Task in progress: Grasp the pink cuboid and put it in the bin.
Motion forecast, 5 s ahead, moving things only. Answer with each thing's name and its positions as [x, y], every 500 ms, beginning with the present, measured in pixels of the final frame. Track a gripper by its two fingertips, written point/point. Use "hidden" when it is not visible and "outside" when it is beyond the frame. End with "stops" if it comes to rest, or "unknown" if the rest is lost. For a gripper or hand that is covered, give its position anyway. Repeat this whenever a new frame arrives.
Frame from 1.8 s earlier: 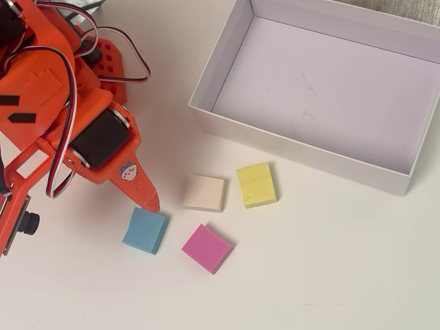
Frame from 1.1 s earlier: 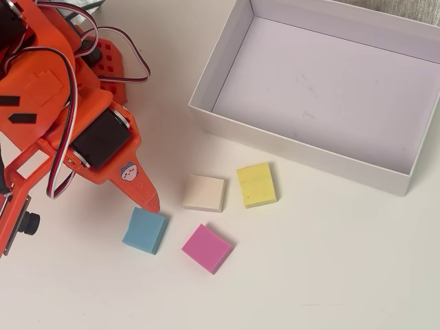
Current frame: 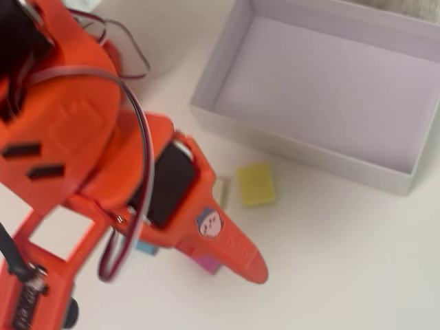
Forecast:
pink cuboid: [207, 248] [207, 248] [207, 248] [209, 249] [220, 250] [242, 253] [258, 210] [272, 136] [283, 77] stops
gripper: [201, 248]/[250, 272] [176, 242]/[223, 265] [169, 230]/[214, 252] [189, 245]/[234, 265] [190, 240]/[222, 253] [191, 243]/[214, 253] [304, 91]/[329, 71] [266, 76]/[295, 53] [288, 89]/[343, 36] [215, 205]/[251, 198] [178, 204]/[208, 216]

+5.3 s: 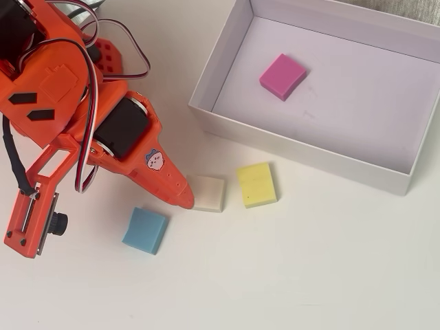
gripper: [174, 200]/[183, 204] [173, 197]/[173, 197] stops

